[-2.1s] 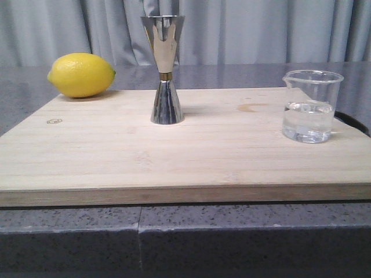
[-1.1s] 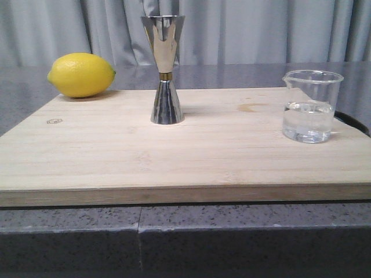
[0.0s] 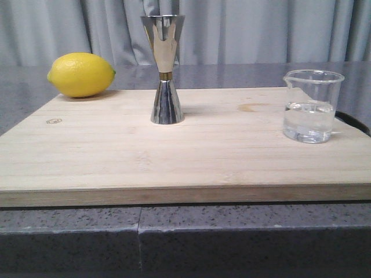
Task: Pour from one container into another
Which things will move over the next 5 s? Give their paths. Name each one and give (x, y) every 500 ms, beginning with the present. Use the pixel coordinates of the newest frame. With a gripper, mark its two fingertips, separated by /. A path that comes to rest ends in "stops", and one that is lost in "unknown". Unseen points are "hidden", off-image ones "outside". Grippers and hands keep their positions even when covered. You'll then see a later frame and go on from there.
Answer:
robot's left gripper: outside outside outside outside outside (94, 43)/(102, 42) (125, 66)/(135, 67) (169, 77)/(180, 81) (175, 76)/(185, 82) (185, 79)/(194, 85) (188, 81)/(194, 85)

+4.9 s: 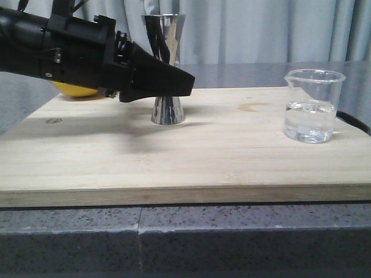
steel double-cone jigger: (166, 69) (169, 65) (179, 40) (181, 36) (181, 36) (181, 37) (181, 38) (181, 38) stops
small clear glass beaker: (311, 106) (311, 106) (311, 106) (311, 106) (311, 106) (311, 106) (311, 106) (311, 106) (310, 106) (309, 105) (301, 66)
robot's left gripper: (187, 81)/(195, 86) (190, 81)/(193, 84) (202, 46)/(205, 46) (204, 43)/(207, 43) (204, 42)/(207, 43) (204, 45)/(207, 45) stops
robot's right gripper: outside outside outside outside (334, 95)/(365, 87) (307, 104)/(332, 94) (299, 106)/(324, 98) (298, 105)/(321, 96) (293, 111)/(311, 104) (288, 116)/(303, 108) (284, 101)/(297, 95)

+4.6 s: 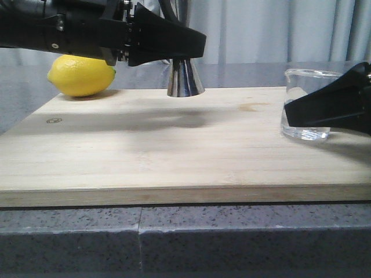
steel double-cone jigger: (181, 38) (181, 42) (180, 46) (184, 42) (194, 32) (198, 37) stops
small clear glass beaker: (309, 104) (298, 57) (288, 9) hidden hidden hidden hidden hidden hidden hidden hidden
robot's left gripper: (204, 45)/(207, 46) (204, 46)/(207, 47) (204, 52)/(206, 53) (212, 49)/(214, 50) (220, 38)/(222, 38) (224, 43)/(226, 44) stops
robot's right gripper: (288, 116)/(303, 108) (281, 82)/(295, 77) outside outside outside outside outside outside outside outside outside

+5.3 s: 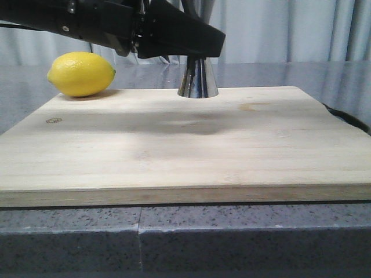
steel double-cone jigger: (198, 37) (198, 37) (198, 37) (198, 38) (204, 41) (209, 42) stops
robot's left gripper: (224, 44)/(226, 44) (224, 44)/(226, 45) (224, 44)/(226, 45) (224, 45)/(226, 45) (226, 47)/(228, 48) (236, 47)/(238, 48) stops

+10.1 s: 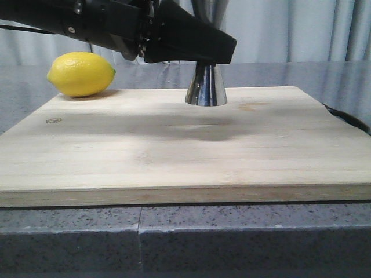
small clear glass beaker: hidden hidden hidden hidden hidden hidden hidden hidden (280, 68) (283, 79) (283, 84)
robot's right gripper: outside outside outside outside outside outside (260, 7)/outside (257, 58)/(266, 51) (268, 78)/(281, 71) (271, 89)/(284, 82) (270, 95)/(282, 87)

